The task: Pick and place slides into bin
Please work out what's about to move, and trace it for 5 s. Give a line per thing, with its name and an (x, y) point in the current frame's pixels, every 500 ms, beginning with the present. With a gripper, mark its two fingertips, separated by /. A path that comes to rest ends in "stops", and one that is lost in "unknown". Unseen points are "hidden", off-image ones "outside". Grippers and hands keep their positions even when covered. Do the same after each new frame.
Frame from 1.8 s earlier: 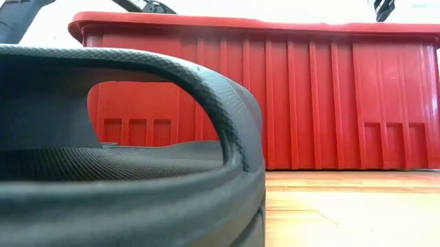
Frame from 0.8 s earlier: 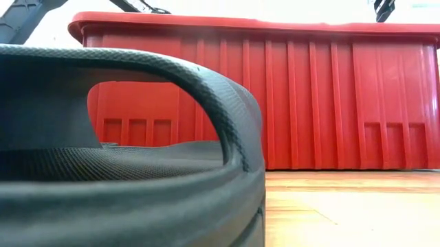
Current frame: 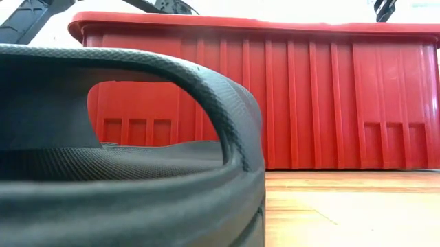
robot's left gripper: (196, 96)/(195, 92) (196, 103)/(193, 85) (190, 123)/(189, 105) (190, 128)/(188, 108) (195, 123)/(195, 122) (199, 123)/(199, 122) (199, 127)/(198, 115) (205, 112)/(201, 95) outside outside outside

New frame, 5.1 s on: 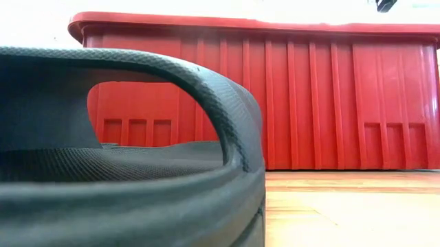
robot's left gripper: outside (111, 15)/(110, 15) (137, 33)/(137, 33) outside outside outside outside outside outside (154, 95)/(105, 23) (140, 96)/outside

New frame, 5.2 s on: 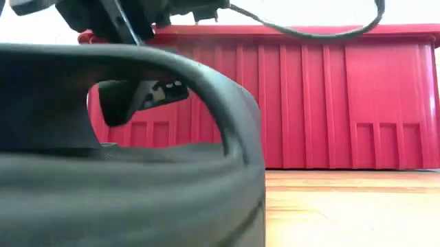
black slide sandal: (120, 145) (124, 24) hidden hidden (265, 7) (288, 15) (304, 17) (304, 15) (311, 10) (314, 10) (317, 9)
robot's left gripper: (119, 110)/outside outside outside outside outside outside (285, 21)/(285, 21) outside outside outside outside

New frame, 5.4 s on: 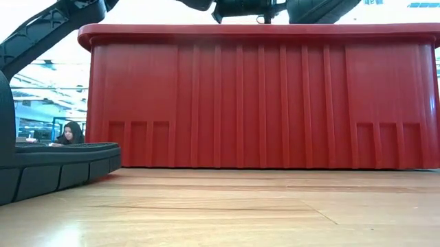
black slide sandal: (319, 8) (328, 10) (327, 14) (319, 21) (326, 14) (333, 18) (327, 26) hidden hidden hidden hidden
robot's right gripper: outside (339, 14)/(337, 7) (324, 26)/(321, 18) (312, 28)/(312, 27) (323, 11)/(323, 10) (333, 21)/(333, 21) (316, 55)/(316, 55) (327, 87)/(327, 87) (336, 97)/(336, 97) (339, 93)/(341, 92) (335, 93)/(338, 93)

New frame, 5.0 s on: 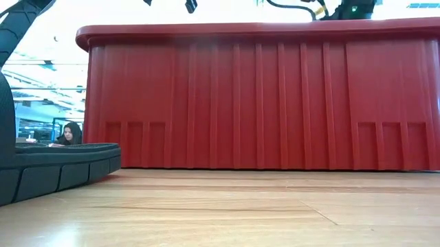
robot's right gripper: (335, 93)/(338, 93) (310, 61)/(311, 66) (325, 67)/(321, 78) (307, 77)/(301, 87) (315, 76)/(312, 91) (315, 83)/(311, 100) (326, 94)/(323, 109) (331, 102)/(328, 117) (337, 97)/(335, 107) (335, 87)/(335, 88) (341, 68)/(341, 68)

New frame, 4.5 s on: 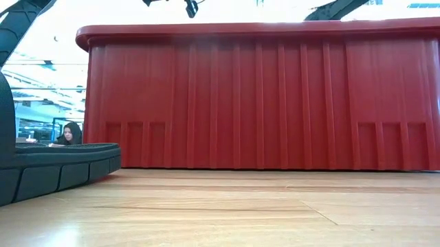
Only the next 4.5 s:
red plastic bin: (262, 95) (262, 95) (271, 94) (279, 93) (284, 93) stops
robot's right gripper: (335, 87)/(335, 88) (341, 68)/(341, 68) (379, 81)/(379, 81) (399, 97)/(397, 100) (398, 100)/(390, 109) (392, 99)/(382, 110) (368, 85)/(359, 95) outside outside outside

